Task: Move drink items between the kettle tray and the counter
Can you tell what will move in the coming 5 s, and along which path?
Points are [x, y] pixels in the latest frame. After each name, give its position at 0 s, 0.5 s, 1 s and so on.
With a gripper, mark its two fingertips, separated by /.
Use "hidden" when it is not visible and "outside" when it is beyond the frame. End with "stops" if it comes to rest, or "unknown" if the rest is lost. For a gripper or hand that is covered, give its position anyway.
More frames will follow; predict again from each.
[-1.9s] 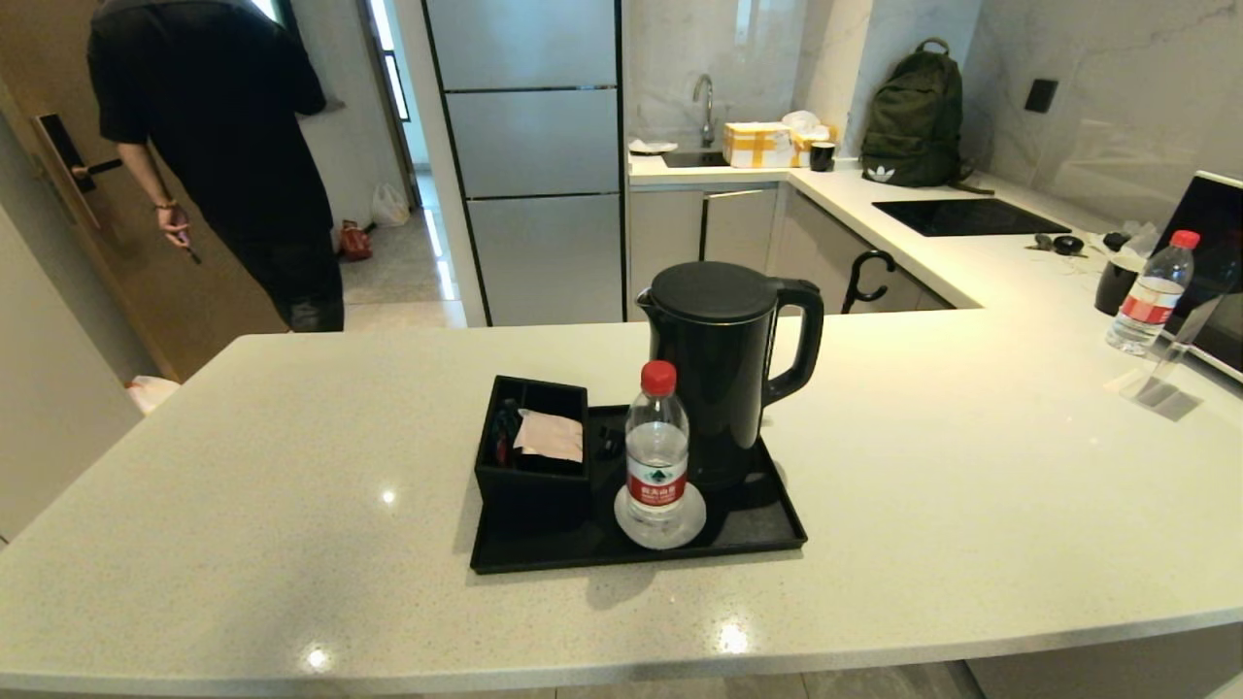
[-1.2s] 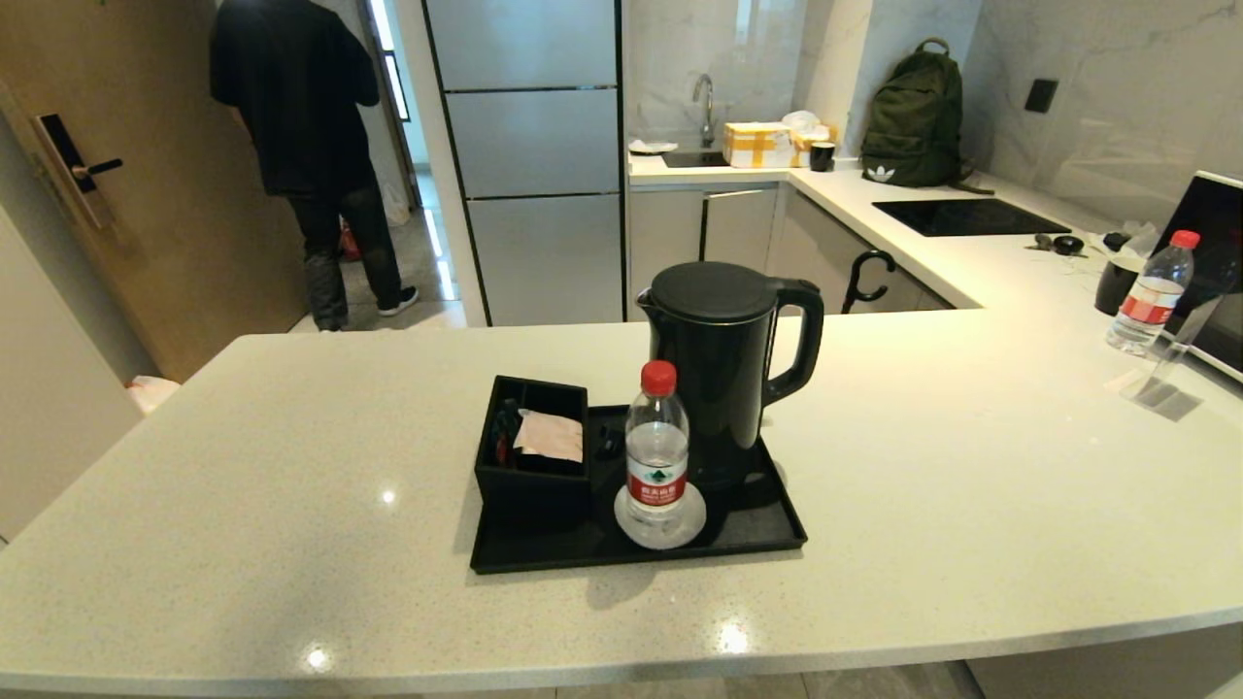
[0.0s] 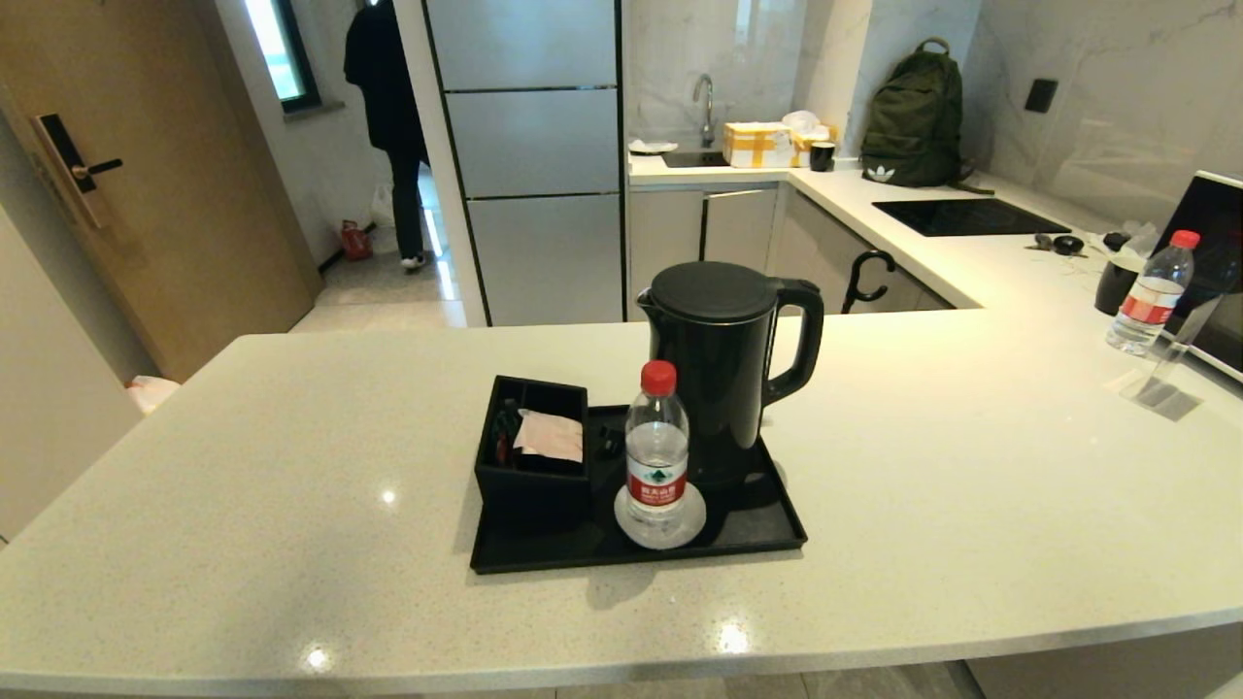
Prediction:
robot's right gripper: outside outside outside [1142, 590]/[1143, 590] [974, 577]/[975, 576] [925, 499]/[927, 499] [884, 417]/[885, 417] [830, 384]/[862, 379] [779, 359]/[836, 352] [760, 340]/[826, 335] [753, 333]/[821, 329]

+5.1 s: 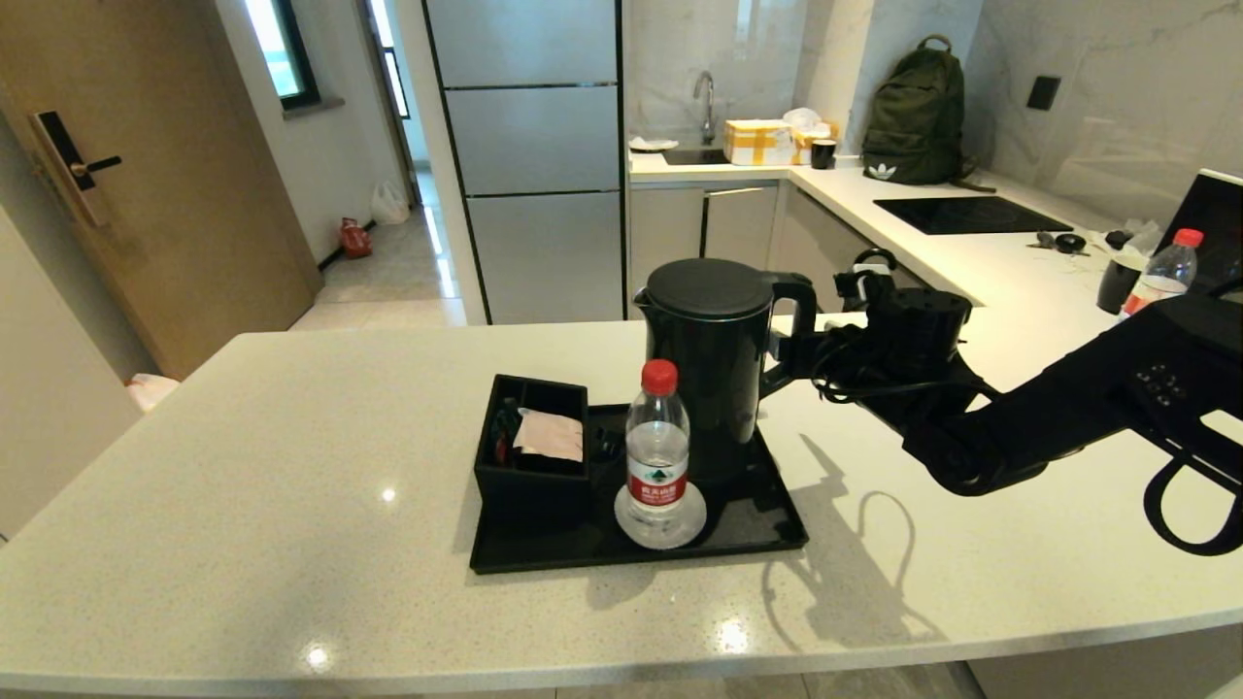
black electric kettle: [717, 359] [717, 359] [726, 357] [729, 334] [769, 288] [837, 278] [863, 311] [885, 327] [895, 332] stops
robot's right gripper: [752, 331]/[820, 327] [761, 327]/[802, 325] [777, 327]/[793, 326] [779, 301]/[795, 302] [849, 244]/[868, 247] [912, 249]/[932, 253] [931, 288]/[950, 291] [963, 314]/[983, 317] [976, 320]/[996, 324] [962, 317]/[1017, 328] [948, 334]/[1026, 349]

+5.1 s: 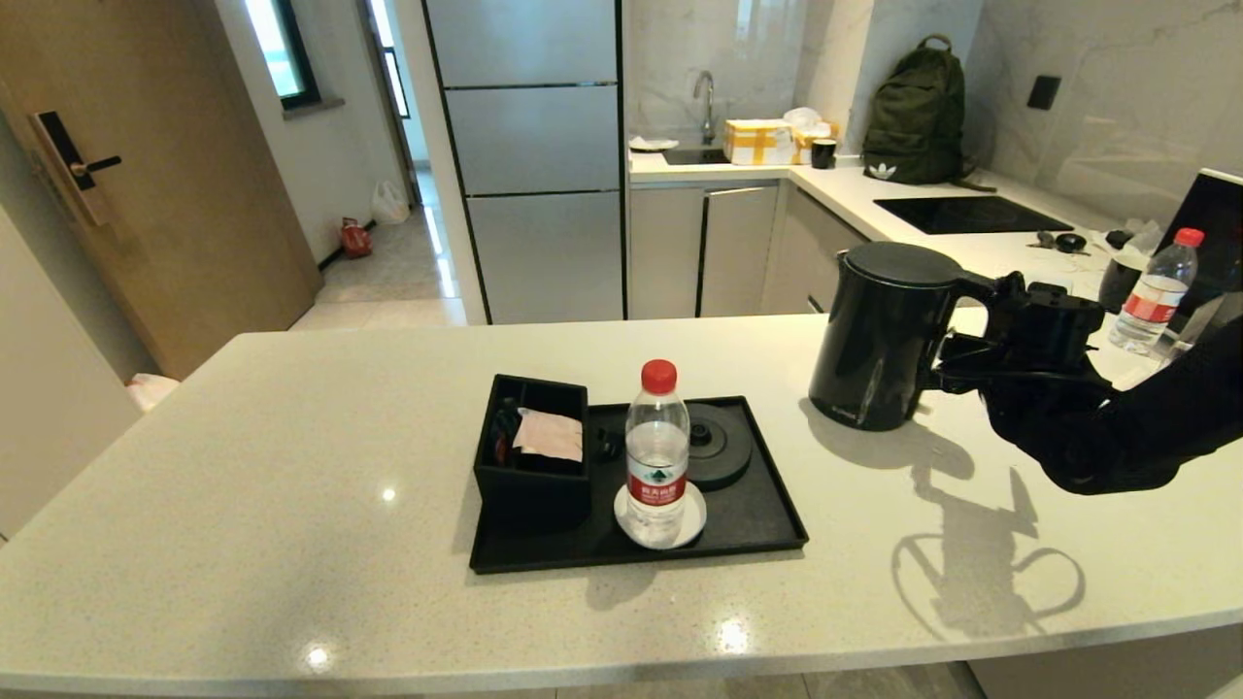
robot's left gripper: outside outside outside outside outside outside outside outside outside outside [217, 424]/[222, 425]
robot's right gripper: [941, 337]/[1024, 352] [959, 337]/[1061, 352] [973, 350]/[1057, 358] [1230, 410]/[1234, 411] outside outside outside stops

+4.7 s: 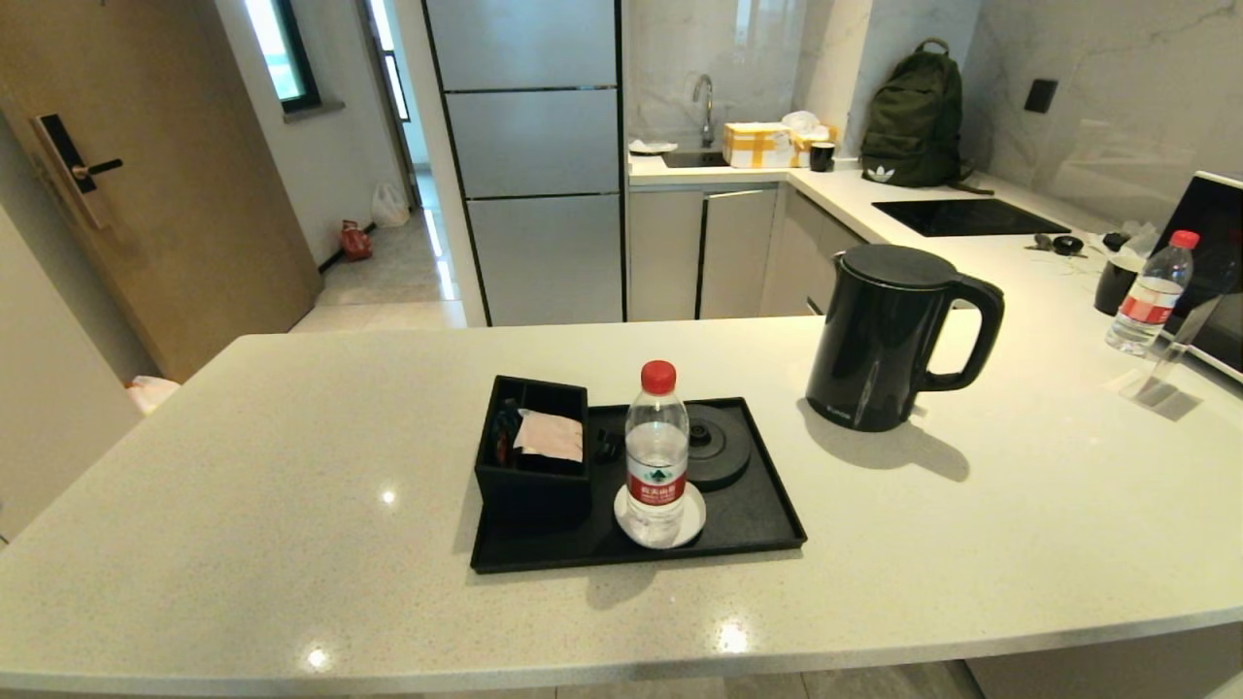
robot's left gripper: outside/[6, 495] [361, 408]/[365, 409] [470, 392]/[524, 397] [467, 399]/[541, 407] [503, 419]/[583, 433] [512, 437]/[592, 453] [506, 426]/[587, 443] [506, 420]/[588, 437] [514, 419]/[597, 438] [512, 418]/[595, 438] [531, 422]/[577, 433]

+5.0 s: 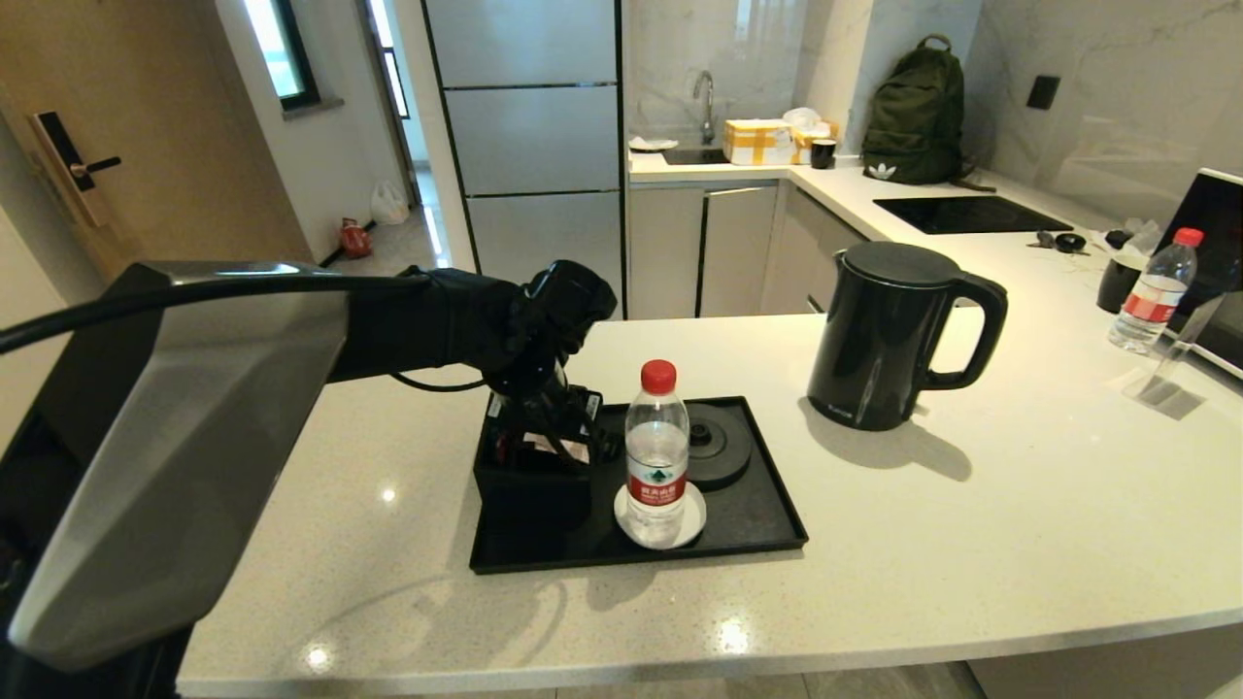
pink tea packet: [554, 439] [562, 436] [565, 398] [425, 441] [284, 484] [157, 526] [219, 560] [234, 568] stops
robot's left gripper: [531, 422]/[577, 433] [553, 427]/[557, 428] [555, 379]/[559, 380] [445, 312]/[450, 313] [266, 357]/[273, 357] [135, 499]/[142, 500] [164, 488]/[208, 501] [169, 464]/[260, 490] [182, 425]/[294, 443] [61, 370]/[179, 369] outside

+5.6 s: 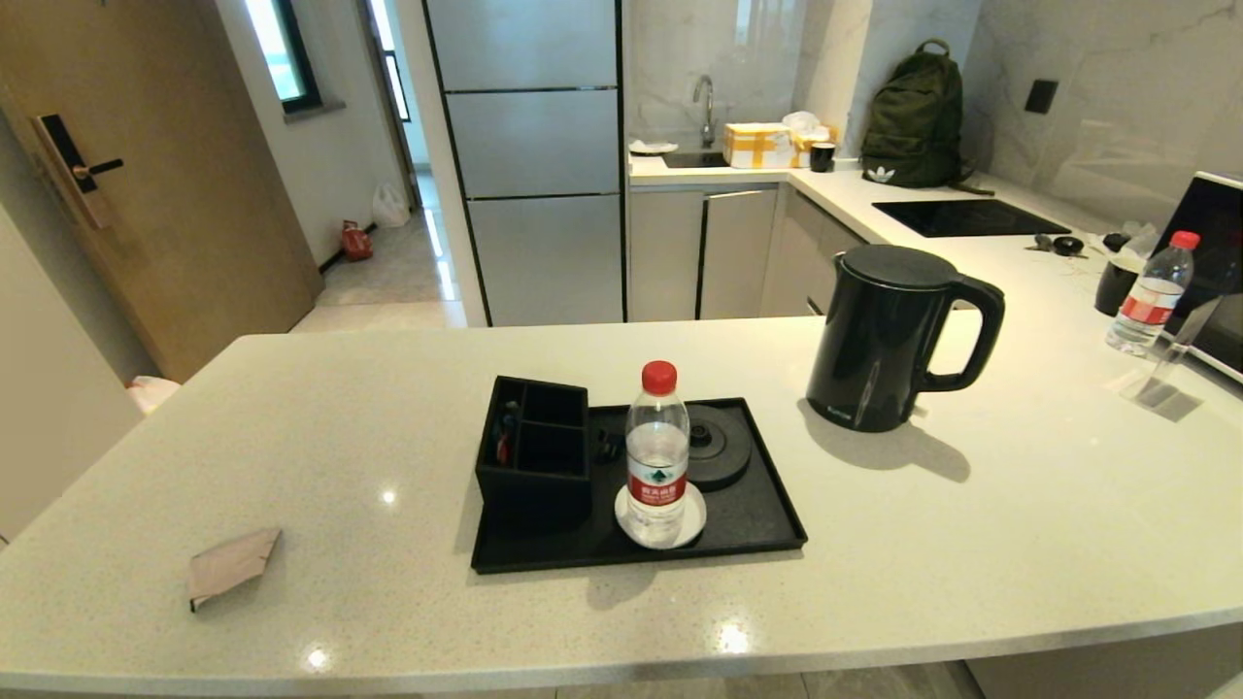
robot's right gripper: outside outside outside outside outside outside outside outside outside [1090, 441]/[1093, 441] [973, 409]/[975, 410]

